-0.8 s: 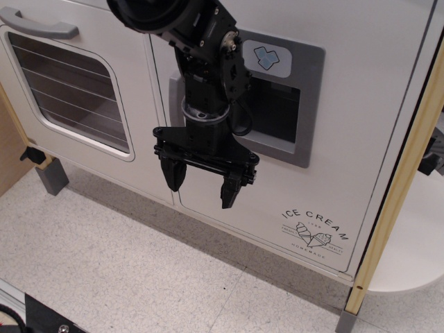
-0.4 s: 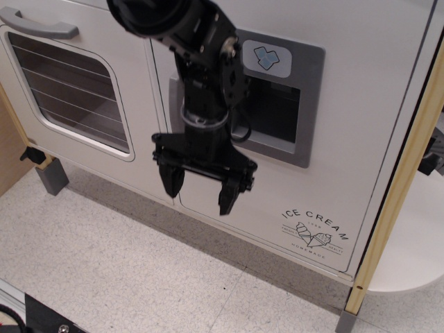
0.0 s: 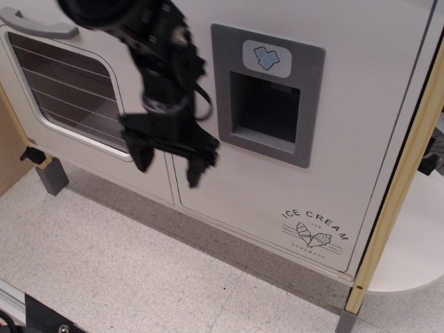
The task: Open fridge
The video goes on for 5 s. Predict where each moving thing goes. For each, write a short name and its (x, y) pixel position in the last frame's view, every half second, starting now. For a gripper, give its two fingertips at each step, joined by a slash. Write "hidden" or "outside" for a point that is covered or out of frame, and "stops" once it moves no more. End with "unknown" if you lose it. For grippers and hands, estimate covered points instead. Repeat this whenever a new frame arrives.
white toy fridge door: (280, 101) (280, 101) (280, 101) (280, 102) (278, 103) (276, 106) (266, 118) (264, 120) (266, 116) stops
black robot gripper: (143, 171)/(193, 187) (141, 144)/(188, 160) (139, 116)/(184, 133) (144, 107)/(181, 121) (153, 111)/(179, 119) (157, 119)/(174, 124) (141, 146)/(157, 152) (95, 146)/(123, 150) (28, 127)/(78, 127) (3, 79)/(61, 66) (10, 43)/(70, 25)

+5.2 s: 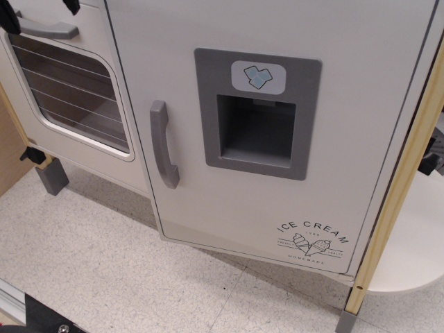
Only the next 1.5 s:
white toy fridge door: (266, 116) (266, 117) (260, 126) (254, 136)
black robot gripper: (15, 34)/(74, 15) (33, 26)/(91, 6) (49, 41)/(103, 18) (42, 71)/(97, 45)

